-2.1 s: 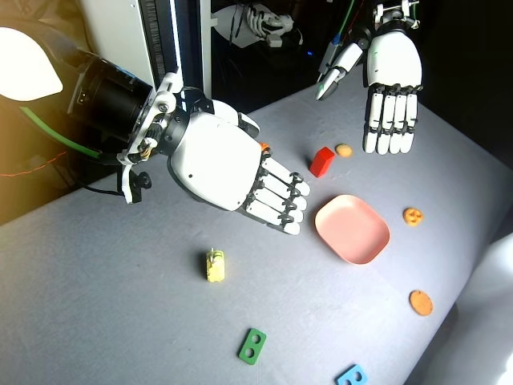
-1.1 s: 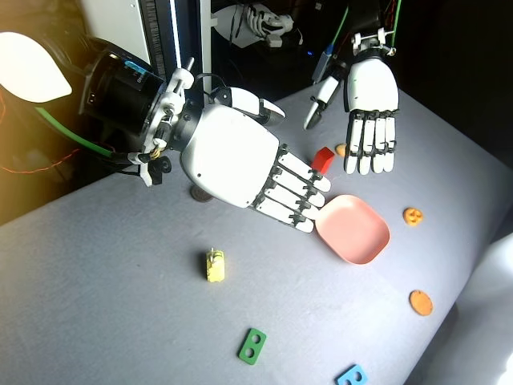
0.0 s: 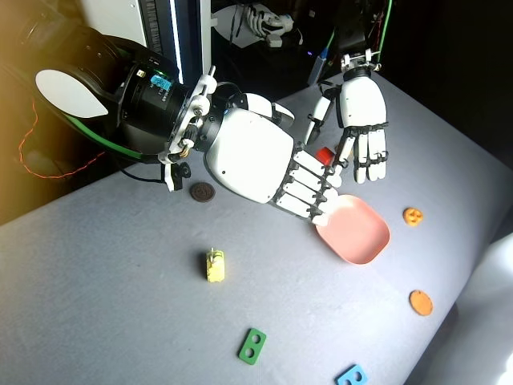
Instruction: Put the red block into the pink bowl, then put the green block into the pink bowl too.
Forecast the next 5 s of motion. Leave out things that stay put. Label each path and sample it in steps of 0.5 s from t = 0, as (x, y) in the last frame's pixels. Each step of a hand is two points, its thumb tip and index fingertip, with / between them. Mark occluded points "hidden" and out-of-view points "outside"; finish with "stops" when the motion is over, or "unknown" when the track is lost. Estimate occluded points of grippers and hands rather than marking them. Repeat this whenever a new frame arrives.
red block: (321, 162) (321, 162) (321, 162) (321, 162) (321, 162) (322, 162) (324, 161) (325, 160) (331, 166) (343, 183) (356, 198)
left robot hand: (293, 121)/(340, 184) (295, 120)/(341, 182) (304, 121)/(348, 184) (310, 127)/(348, 187) (307, 130)/(345, 190) (303, 131)/(342, 192) (305, 133)/(340, 195) (307, 135)/(339, 198) (309, 137)/(341, 202) (312, 140)/(348, 209) (315, 141)/(354, 213)
right robot hand: (306, 144)/(334, 171) (305, 147)/(333, 172) (305, 149)/(334, 174) (305, 150)/(334, 175) (307, 152)/(333, 176) (310, 152)/(333, 177) (315, 150)/(334, 175) (321, 147)/(335, 172) (328, 153)/(340, 178) (338, 169)/(351, 195) (350, 185)/(364, 210)

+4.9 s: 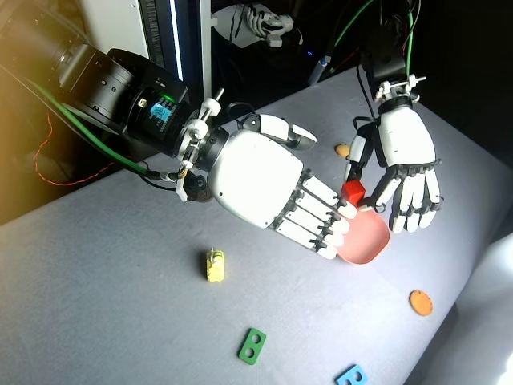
red block: (352, 197) (371, 206) (372, 208) (350, 218) (344, 221) stops
left robot hand: (315, 142)/(354, 214) (314, 138)/(354, 208) (313, 137)/(355, 206) (312, 138)/(354, 206) (313, 133)/(353, 200) (314, 128)/(351, 192) (305, 117)/(343, 190) (292, 119)/(330, 187) (286, 140)/(320, 189) (283, 156)/(318, 192) (283, 154)/(318, 192)
right robot hand: (346, 183)/(360, 209) (365, 192)/(379, 218) (367, 193)/(380, 219) (361, 202)/(413, 241) (357, 171)/(413, 214) (354, 130)/(401, 173) (330, 95)/(363, 142) (315, 80)/(339, 128) (313, 79)/(333, 127) (310, 81)/(326, 128) (308, 81)/(322, 129)

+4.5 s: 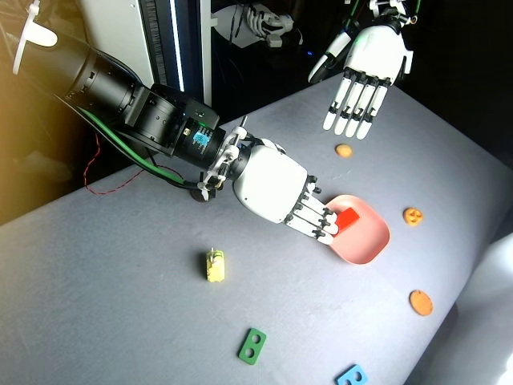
left robot hand: (283, 156)/(318, 192) (283, 154)/(318, 192) (281, 156)/(316, 195) (279, 161)/(309, 200) (279, 165)/(307, 203) (279, 168)/(307, 205) (276, 174)/(301, 199) (274, 176)/(298, 194) (281, 174)/(303, 192) (288, 169)/(311, 191) (290, 163)/(318, 189)

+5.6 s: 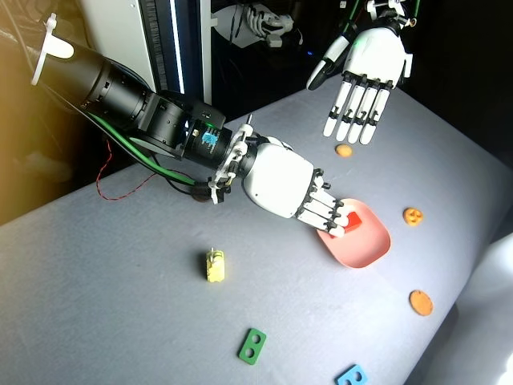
left robot hand: (293, 156)/(326, 188) (287, 156)/(320, 189) (282, 159)/(313, 191) (280, 171)/(303, 192) (285, 169)/(305, 188) (309, 158)/(330, 176) (345, 174)/(366, 192) (366, 196)/(387, 214) (367, 204)/(388, 221) (364, 207)/(387, 227) (362, 211)/(385, 232)

